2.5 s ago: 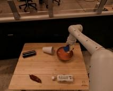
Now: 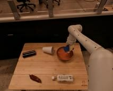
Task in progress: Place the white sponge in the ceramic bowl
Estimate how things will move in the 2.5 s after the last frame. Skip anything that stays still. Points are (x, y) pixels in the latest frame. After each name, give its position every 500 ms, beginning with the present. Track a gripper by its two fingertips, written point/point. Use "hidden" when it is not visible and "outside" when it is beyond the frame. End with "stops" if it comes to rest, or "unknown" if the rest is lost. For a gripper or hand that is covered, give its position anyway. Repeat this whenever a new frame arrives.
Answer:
blue sponge: (67, 49) (67, 49) (65, 51) (65, 54) stops
robot's right gripper: (69, 52)/(66, 47) (70, 52)/(66, 47) (69, 55)/(63, 48) (69, 56)/(61, 50) (69, 56)/(61, 50) (69, 55)/(62, 49)

